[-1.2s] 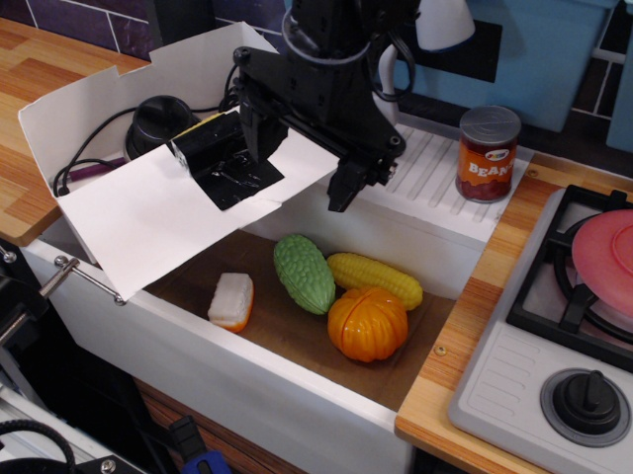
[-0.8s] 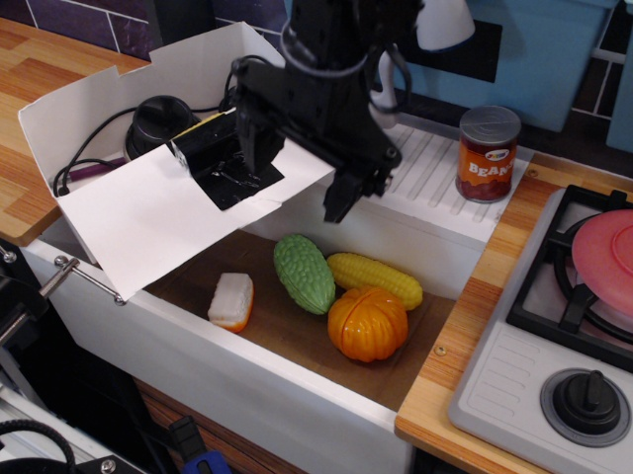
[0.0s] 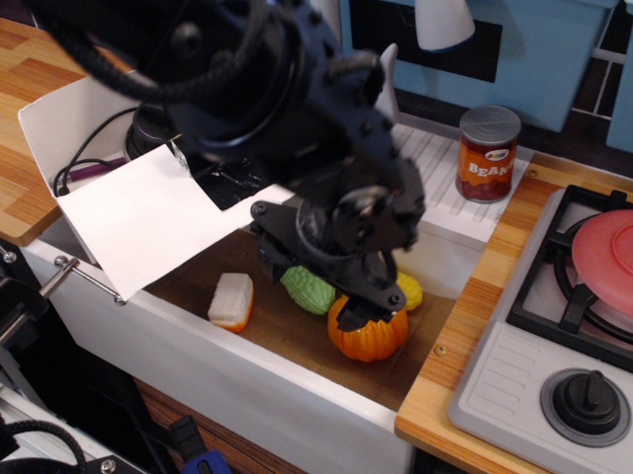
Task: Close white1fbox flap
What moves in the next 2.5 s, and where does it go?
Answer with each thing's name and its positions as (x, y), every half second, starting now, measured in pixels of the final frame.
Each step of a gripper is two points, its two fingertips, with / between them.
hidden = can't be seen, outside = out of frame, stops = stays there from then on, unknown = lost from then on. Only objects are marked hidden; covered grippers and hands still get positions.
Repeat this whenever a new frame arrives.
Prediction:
white cardboard box flap: (193, 198) (200, 183) (196, 159) (180, 130) (161, 106) (145, 87)
black robot gripper: (271, 278)/(346, 328) (254, 258)/(324, 312) (244, 217)/(316, 282) (211, 183)/(275, 235) (163, 158)/(202, 179) (124, 138)/(144, 134)

